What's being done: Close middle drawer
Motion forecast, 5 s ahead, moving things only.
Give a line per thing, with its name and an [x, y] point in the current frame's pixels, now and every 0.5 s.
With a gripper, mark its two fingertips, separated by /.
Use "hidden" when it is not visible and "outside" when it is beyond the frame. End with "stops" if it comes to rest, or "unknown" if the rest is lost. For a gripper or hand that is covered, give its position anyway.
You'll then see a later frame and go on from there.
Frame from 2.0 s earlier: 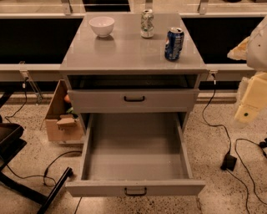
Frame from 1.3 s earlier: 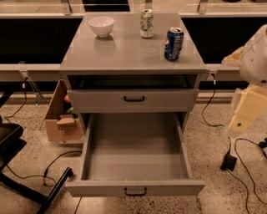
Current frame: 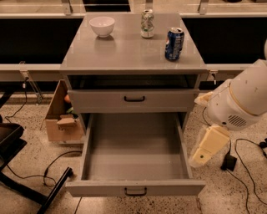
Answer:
robot gripper: [195, 101]/[192, 165] [184, 108]/[183, 171] [181, 131]/[181, 189] [181, 156]/[182, 206] [182, 181]/[184, 212] outside outside outside [161, 194]/[153, 212] [154, 191]/[146, 207] [153, 185]/[146, 199]

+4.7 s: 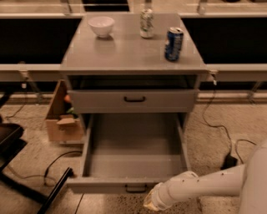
grey drawer with black handle: [135, 152] [135, 148] [135, 145] [135, 139] [135, 135] [135, 134] [135, 131] [134, 127] [134, 125] [134, 123] [134, 122]
robot gripper: [152, 190]/[144, 205] [153, 182]/[146, 196] [154, 173]/[148, 186] [155, 168]/[148, 182] [155, 160]/[149, 173] [155, 157]/[149, 169] [157, 152]/[151, 162] [159, 148]/[153, 158] [161, 143]/[155, 155] [163, 138]/[158, 150] [164, 135]/[159, 147]

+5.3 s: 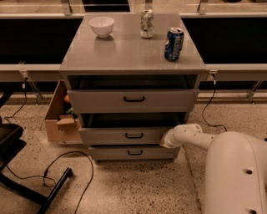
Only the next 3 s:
robot gripper: [165, 134]/[160, 145] [164, 135]/[160, 147] [163, 136]/[159, 150] [164, 137]/[161, 151] [169, 138]/[166, 150] [174, 139]/[171, 150] [186, 141]/[183, 153]

